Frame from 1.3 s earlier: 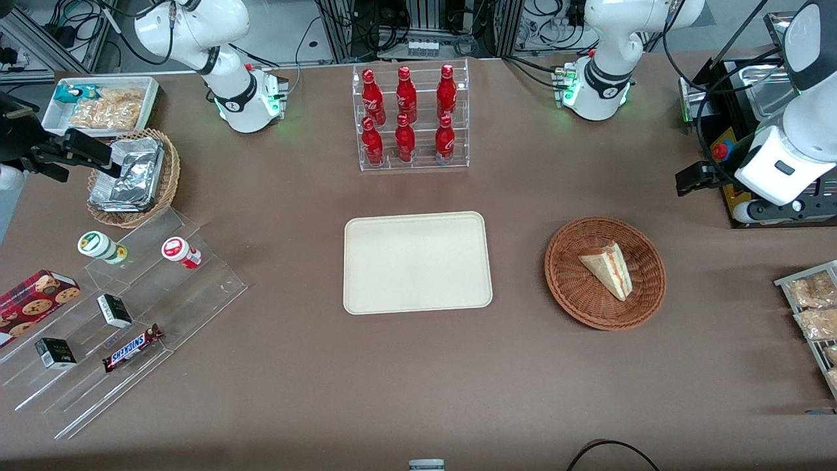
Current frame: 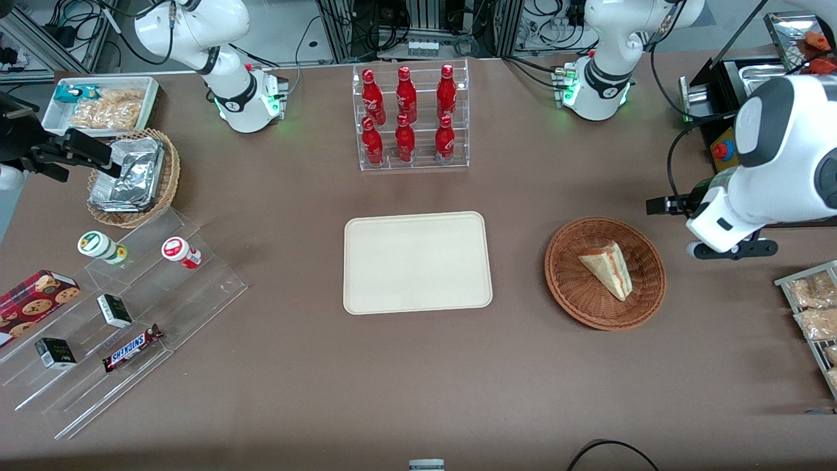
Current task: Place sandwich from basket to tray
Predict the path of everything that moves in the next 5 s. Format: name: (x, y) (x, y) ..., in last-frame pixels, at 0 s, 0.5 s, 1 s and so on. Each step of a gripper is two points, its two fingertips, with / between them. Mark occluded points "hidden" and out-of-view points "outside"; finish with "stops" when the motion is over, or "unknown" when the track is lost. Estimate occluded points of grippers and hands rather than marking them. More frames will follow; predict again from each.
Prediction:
triangular sandwich: (608, 270) (608, 270) (608, 270) (608, 270) (608, 270) (608, 270) (608, 270) (605, 267) (597, 262) (590, 256) (543, 257)
gripper: (652, 209)/(698, 206) (637, 228)/(680, 224) (622, 242)/(662, 233) (607, 255)/(643, 241) (599, 261)/(629, 243) (601, 264)/(627, 242) (599, 264)/(624, 241) (601, 261)/(616, 248) (610, 260)/(617, 254) (593, 244)/(599, 240) (542, 232)/(547, 229)

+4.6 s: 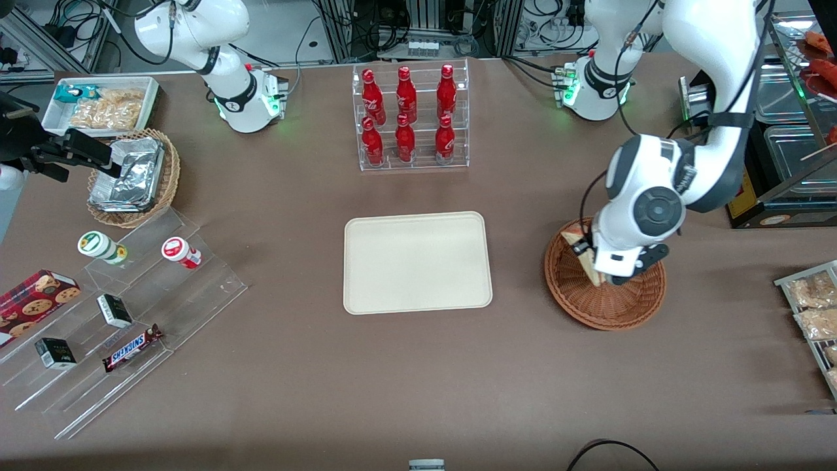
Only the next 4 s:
triangular sandwich: (588, 255) (532, 258) (475, 260) (436, 260) (424, 260) stops
gripper: (587, 241)/(592, 238) (528, 230)/(534, 228) (471, 241)/(477, 240) (432, 243)/(437, 242) (421, 243)/(428, 241) (405, 247)/(435, 241) (416, 237)/(454, 228) (480, 230)/(520, 218) (558, 225)/(602, 214)

